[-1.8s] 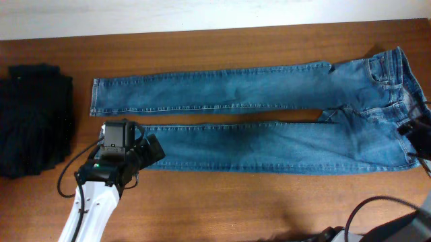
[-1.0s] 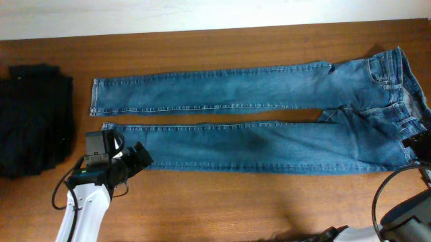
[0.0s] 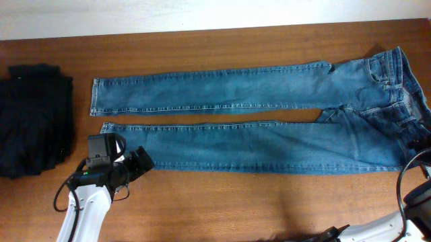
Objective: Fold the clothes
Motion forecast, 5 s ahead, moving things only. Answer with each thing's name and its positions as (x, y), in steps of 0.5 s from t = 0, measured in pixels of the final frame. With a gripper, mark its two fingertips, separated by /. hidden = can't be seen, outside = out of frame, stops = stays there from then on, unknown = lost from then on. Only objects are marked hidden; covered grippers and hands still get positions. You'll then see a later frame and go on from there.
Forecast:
blue jeans: (277, 117) (277, 117) (277, 117) (277, 117) (277, 117) (277, 117) (277, 115) (276, 111) (273, 105) (269, 98) (266, 94)
robot's left gripper: (123, 176)/(148, 158) (126, 180)/(152, 162) (134, 185)/(156, 164) (141, 181)/(152, 165) (140, 175)/(147, 162) (142, 162)/(147, 152) (145, 160)/(145, 160) (138, 151)/(138, 151) (130, 140)/(131, 139) (120, 123)/(120, 122) (123, 120)/(123, 120)
robot's right gripper: (413, 146)/(424, 165) (413, 154)/(417, 162) (413, 155)/(416, 162) (413, 155)/(416, 162) (413, 154)/(417, 162) (413, 154)/(417, 162) (413, 156)/(414, 157) (420, 143)/(420, 144) (421, 113)/(421, 113) (416, 92)/(416, 93) (414, 78)/(414, 79)

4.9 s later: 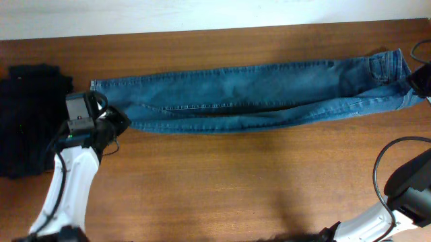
blue jeans: (266, 95) (265, 93) (265, 90) (265, 88) stops
robot's left gripper: (121, 119)/(121, 119) (118, 105)/(118, 105) (117, 109)/(117, 109) (115, 109)/(115, 109) (114, 108)/(114, 107) (114, 104)/(114, 104) (117, 108)/(117, 108) (112, 108)/(113, 108) (115, 106)/(116, 106) (114, 104)/(114, 104) (97, 107)/(109, 99)
robot's right gripper: (413, 80)/(413, 80) (414, 72)/(415, 72) (408, 69)/(408, 70) (407, 47)/(407, 47) (400, 55)/(400, 55) (401, 55)/(401, 55) (403, 54)/(403, 54) (398, 55)/(398, 55) (398, 52)/(398, 53) (395, 48)/(395, 49) (394, 48)/(394, 48)

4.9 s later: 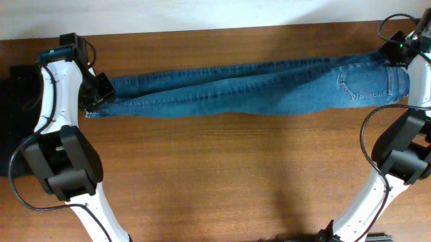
robot's left gripper: (101, 108)/(112, 101) (92, 96)/(110, 86) (90, 64)/(113, 54) (132, 83)/(152, 77) (156, 101)/(156, 101) (152, 100)/(153, 100) (145, 98)/(153, 103) (148, 91)/(157, 100) (150, 85)/(162, 100) (154, 90)/(161, 99) (157, 84)/(157, 84)
robot's right gripper: (392, 50)/(392, 50) (392, 33)/(406, 45) (368, 26)/(392, 42) (366, 64)/(366, 64) (360, 76)/(360, 76) (356, 80)/(356, 80) stops

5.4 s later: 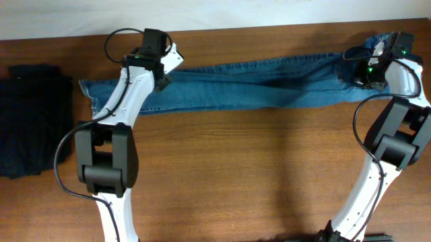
blue jeans: (263, 84) (263, 84) (263, 84) (263, 84) (263, 84) (263, 84) (263, 84) (263, 85) (262, 90) (260, 97) (258, 102)
robot's left gripper: (151, 72)/(155, 76) (125, 64)/(150, 76) (123, 91)/(143, 89) (124, 109)/(124, 109) (131, 108)/(131, 108) (166, 100)/(166, 100) (161, 97)/(161, 97) (157, 93)/(157, 93) (155, 98)/(155, 98) (151, 117)/(151, 117) (147, 132)/(147, 132)
robot's right gripper: (355, 81)/(355, 81) (355, 81)/(356, 81) (352, 80)/(357, 81) (350, 79)/(357, 81) (351, 63)/(354, 64) (299, 66)/(299, 66) (297, 84)/(297, 84) (294, 91)/(294, 91) (294, 92)/(294, 92) (292, 100)/(292, 100) (288, 112)/(288, 112)

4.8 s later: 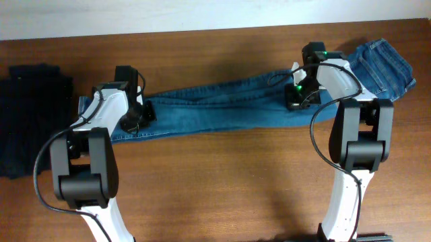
robot's left gripper: (148, 129)/(148, 129) (147, 135)/(147, 135) (146, 131)/(146, 131) (146, 130)/(149, 128) (148, 121)/(160, 117) (184, 93)/(184, 93) (211, 92)/(211, 92) (215, 93)/(215, 93) (213, 98)/(213, 98) (221, 111)/(221, 111) (223, 111)/(223, 111)
robot's right gripper: (289, 109)/(290, 109) (287, 113)/(287, 113) (282, 99)/(285, 99) (274, 85)/(281, 84) (263, 70)/(284, 68) (292, 81)/(293, 81) (289, 101)/(289, 101) (287, 106)/(287, 106) stops

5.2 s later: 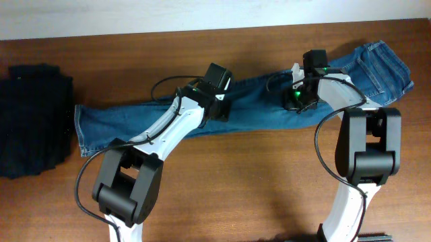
robot's left gripper: (219, 108)/(219, 108) (218, 112)/(218, 112) (211, 90)/(211, 90) (187, 71)/(187, 71) (187, 94)/(193, 96) (175, 107)/(175, 107) (162, 94)/(162, 94) (142, 92)/(145, 91) (180, 109)/(182, 109) (186, 118)/(187, 118) (190, 117)/(190, 117)
robot's right gripper: (284, 106)/(287, 106) (284, 106)/(287, 106) (283, 105)/(287, 106) (281, 105)/(287, 105) (281, 104)/(287, 105) (281, 104)/(287, 105) (281, 104)/(287, 104) (279, 104)/(288, 104) (277, 103)/(288, 104) (268, 108)/(278, 108) (231, 115)/(231, 115)

